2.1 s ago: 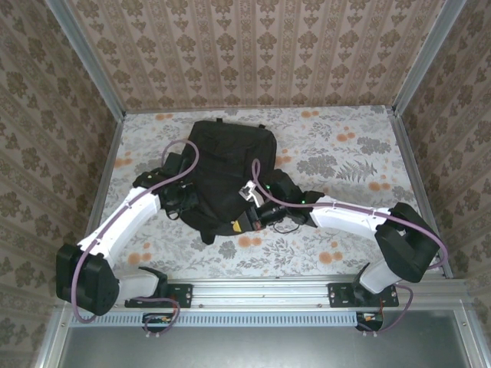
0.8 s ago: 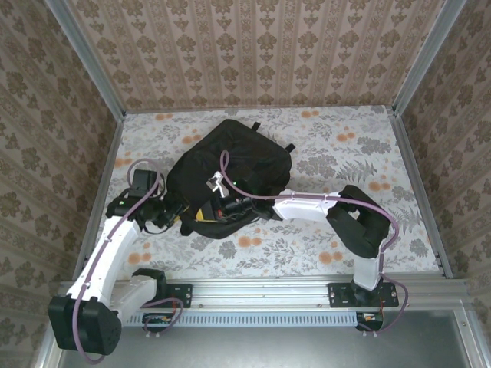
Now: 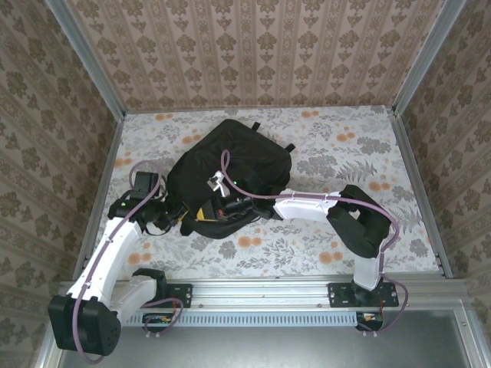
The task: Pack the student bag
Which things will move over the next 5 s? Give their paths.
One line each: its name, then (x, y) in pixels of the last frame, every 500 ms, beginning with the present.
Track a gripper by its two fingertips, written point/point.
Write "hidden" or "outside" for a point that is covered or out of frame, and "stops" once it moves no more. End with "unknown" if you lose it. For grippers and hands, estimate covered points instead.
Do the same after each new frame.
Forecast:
robot's left gripper: (183, 213)/(185, 211) (185, 212)/(185, 212) (184, 212)/(184, 212) (183, 212)/(183, 212) (179, 216)/(186, 206) (195, 225)/(202, 215) (198, 222)/(198, 221) (196, 221)/(196, 221) (196, 224)/(204, 216) (207, 229)/(214, 222) (206, 224)/(206, 224)
robot's right gripper: (199, 216)/(199, 216) (205, 221)/(205, 221) (214, 225)/(214, 225) (226, 223)/(226, 223) (215, 220)/(215, 220) (215, 220)/(216, 220) (220, 223)/(220, 223) (232, 221)/(232, 221) (233, 218)/(233, 218) (230, 218)/(231, 218) (229, 219)/(229, 219)

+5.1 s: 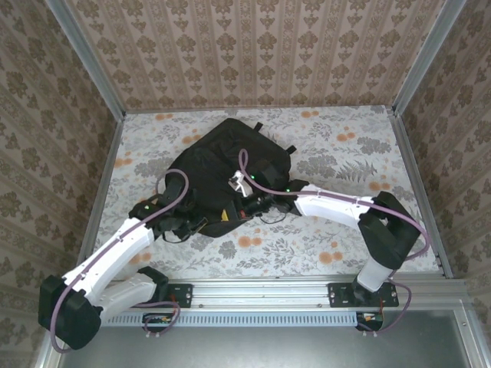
black backpack: (226, 178) (223, 178) (220, 179) (220, 179) (220, 179) (220, 179) (220, 179) (220, 179) (222, 181) (231, 185) (245, 192)
robot's left gripper: (202, 223)/(203, 223) (186, 222)/(186, 222) (185, 222)/(185, 222) (184, 221)/(185, 221) (184, 222)/(185, 222) (184, 222)/(184, 222) (184, 223)/(184, 223) (184, 223)/(184, 223) (178, 216)/(192, 206) (176, 211)/(198, 199) (160, 176)/(188, 169)
robot's right gripper: (224, 218)/(224, 218) (204, 220)/(204, 220) (212, 220)/(213, 220) (220, 217)/(221, 217) (227, 213)/(228, 213) (233, 213)/(234, 213) (240, 210)/(241, 210) (244, 207)/(245, 207) (253, 211)/(253, 211) (278, 207)/(279, 207) (302, 183)/(329, 185)

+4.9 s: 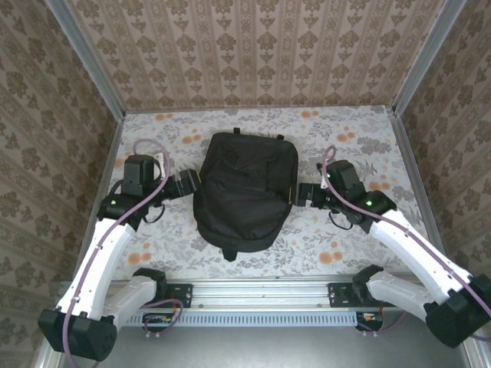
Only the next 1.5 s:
robot's left gripper: (169, 185)/(195, 178) (135, 183)/(161, 175) (149, 174)/(176, 172) (147, 177)/(174, 176)
robot's right gripper: (294, 193)/(320, 194) (324, 176)/(354, 174) (331, 169)/(358, 171) (331, 167)/(358, 168)

